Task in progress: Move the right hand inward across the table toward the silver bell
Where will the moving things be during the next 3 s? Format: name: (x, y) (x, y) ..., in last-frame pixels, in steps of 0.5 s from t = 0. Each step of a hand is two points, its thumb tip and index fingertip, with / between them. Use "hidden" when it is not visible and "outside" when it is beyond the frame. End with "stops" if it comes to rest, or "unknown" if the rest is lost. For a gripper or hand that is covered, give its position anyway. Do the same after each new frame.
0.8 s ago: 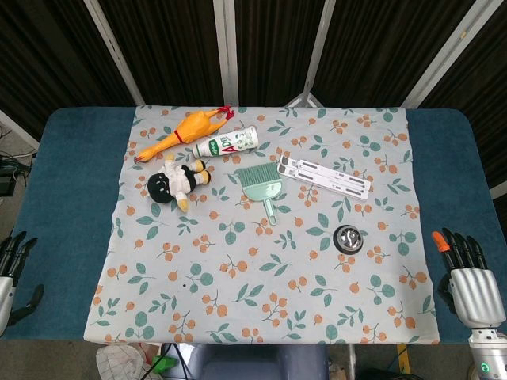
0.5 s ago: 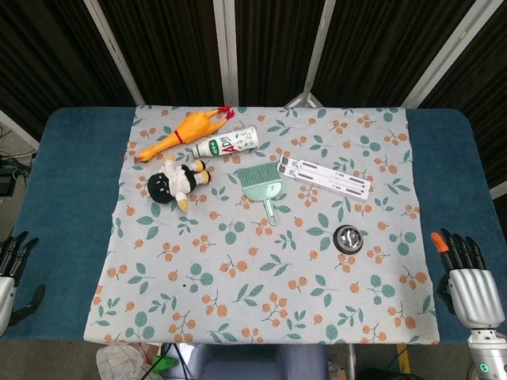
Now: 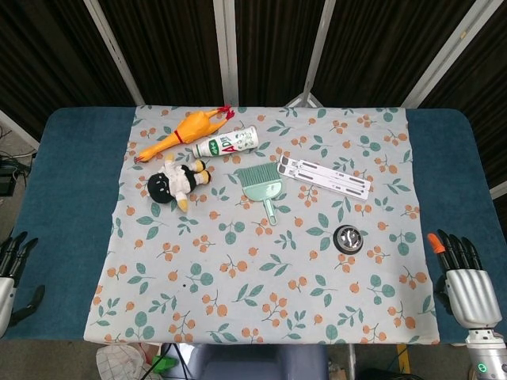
right robot hand: (444, 278)/(430, 234) (424, 268)/(410, 229) (394, 254)/(379, 218) (360, 245)/(346, 213) (342, 244)/(328, 214) (341, 235)/(327, 205) (380, 251)/(365, 214)

